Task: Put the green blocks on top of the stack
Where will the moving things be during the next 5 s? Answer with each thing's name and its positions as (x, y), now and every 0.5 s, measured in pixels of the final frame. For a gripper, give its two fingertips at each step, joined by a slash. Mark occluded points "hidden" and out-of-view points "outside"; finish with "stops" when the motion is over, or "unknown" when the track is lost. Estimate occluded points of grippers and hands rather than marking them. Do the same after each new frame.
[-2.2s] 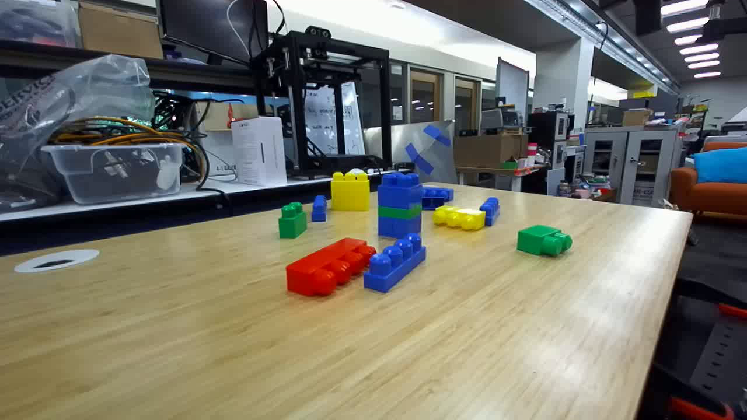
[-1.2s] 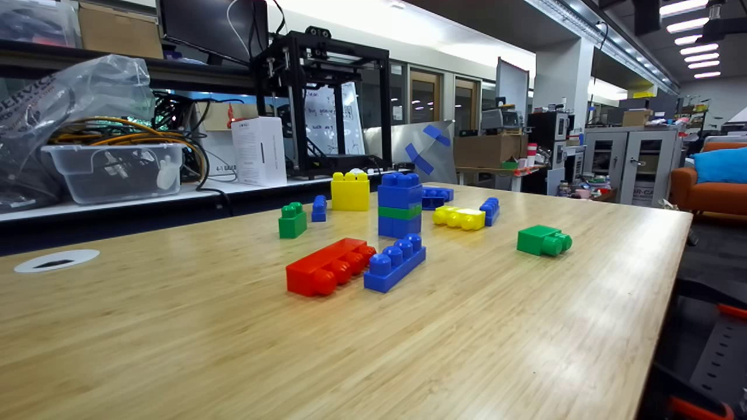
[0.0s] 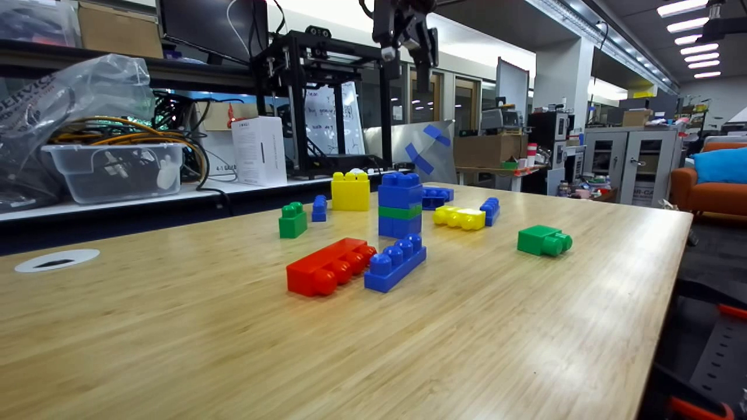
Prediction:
green block: (293, 220) (293, 220) (293, 220) (293, 220) (293, 220) (293, 220) (293, 220) (293, 220) (293, 220) (290, 223) (297, 178)
gripper: (426, 92)/(398, 80) (380, 115)/(355, 111) (377, 115)/(352, 112) (366, 118)/(340, 115) (321, 145)/(297, 146) (305, 163)/(285, 168) (302, 180)/(285, 186) (303, 195)/(286, 203) (300, 209)/(283, 219) (295, 222)/(281, 231) (274, 186)/(259, 192)

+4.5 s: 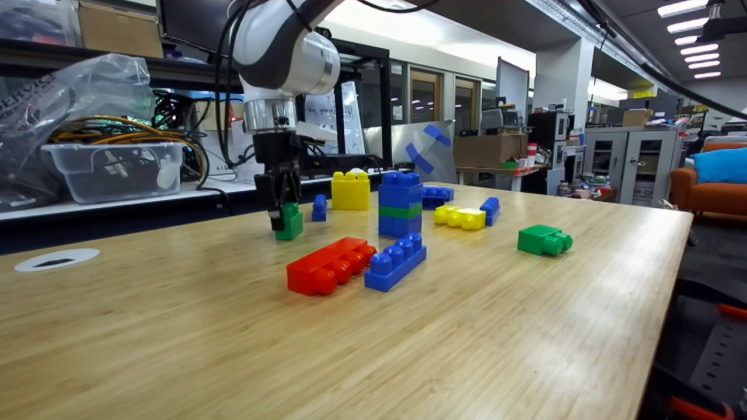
green block: (289, 223) (297, 175) (305, 127) (315, 84) (345, 105) (359, 116) (364, 119) (366, 118) (382, 119) (386, 131) (390, 144)
gripper: (294, 222)/(281, 231) (272, 178)/(256, 183) (276, 77)/(251, 73) (324, 89)/(302, 89) (354, 110)/(332, 108) (372, 126)/(350, 125) (373, 126)/(351, 125) (376, 125)/(355, 123) (390, 126)/(371, 125) (397, 147)/(381, 147) (397, 151)/(382, 152)

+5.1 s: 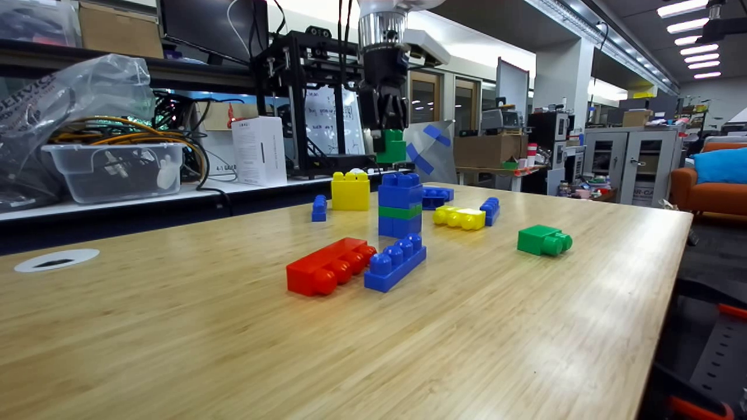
green block: (391, 147) (391, 148) (397, 156) (397, 159) (392, 159) (387, 163) (381, 168) stops
gripper: (397, 151)/(382, 152) (397, 152)/(382, 153) (403, 161)/(388, 163) (403, 163)/(388, 165) (398, 164)/(383, 165) (391, 164)/(377, 167) (383, 172)/(372, 178) (388, 171)/(377, 177) (401, 170)/(387, 177) (414, 136)/(397, 136) (464, 136)/(445, 135)

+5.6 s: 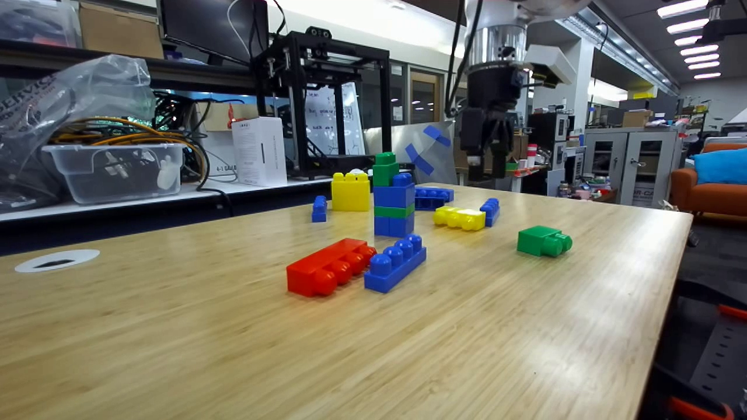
green block: (544, 240) (544, 240) (544, 240) (544, 240) (544, 240) (544, 240) (544, 240) (544, 240) (544, 240) (542, 240) (529, 236)
gripper: (498, 178)/(478, 180) (496, 185)/(475, 190) (501, 196)/(476, 202) (531, 203)/(506, 208) (564, 204)/(540, 212) (560, 205)/(536, 213) (535, 216)/(510, 223) (532, 226)/(506, 233) (544, 230)/(518, 238) (553, 239)/(532, 247) (539, 238)/(520, 245)

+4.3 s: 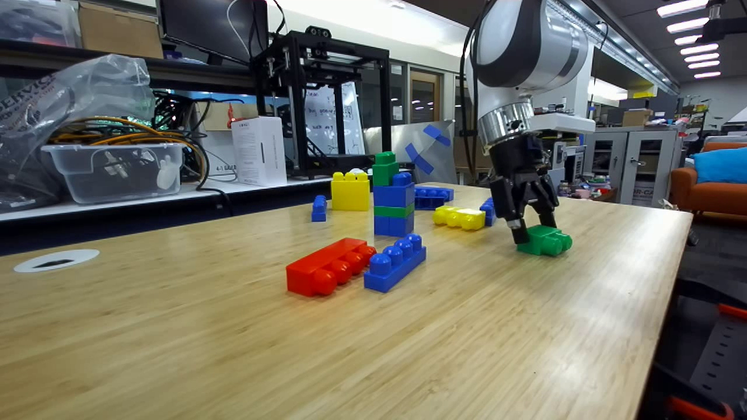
green block: (544, 240) (537, 239) (508, 229) (474, 218) (452, 213) (452, 215) (464, 218) (478, 216) (482, 217) stops
long yellow block: (460, 217) (460, 217) (460, 217) (443, 213) (430, 210) stops
gripper: (550, 234)/(525, 242) (548, 241)/(529, 248) (517, 230)/(498, 237) (484, 218)/(466, 224) (457, 212)/(439, 217) (460, 216)/(442, 222) (468, 221)/(456, 228) (477, 215)/(477, 225) (477, 215)/(483, 227) stops

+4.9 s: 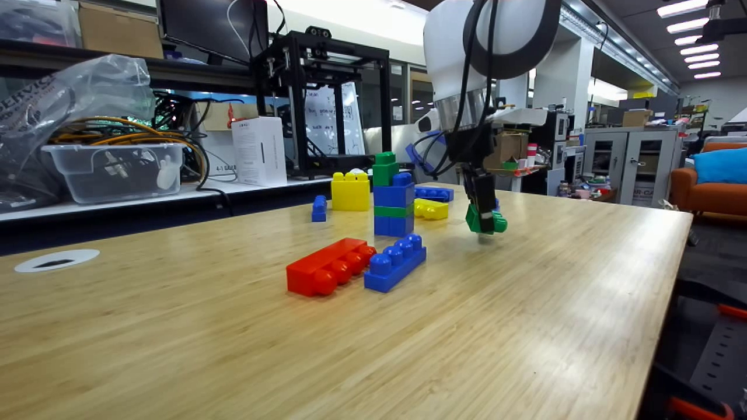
green block: (486, 219) (483, 212) (480, 208) (474, 215) (467, 223) (458, 227) stops
gripper: (480, 218)/(488, 230) (483, 217)/(476, 223) (491, 207)/(470, 211) (492, 220)/(463, 222) (486, 233)/(451, 231) (476, 231)/(442, 227) (482, 222)/(437, 217) (496, 186)/(446, 187) (495, 175)/(443, 179) (492, 180)/(440, 184) (485, 188)/(441, 193)

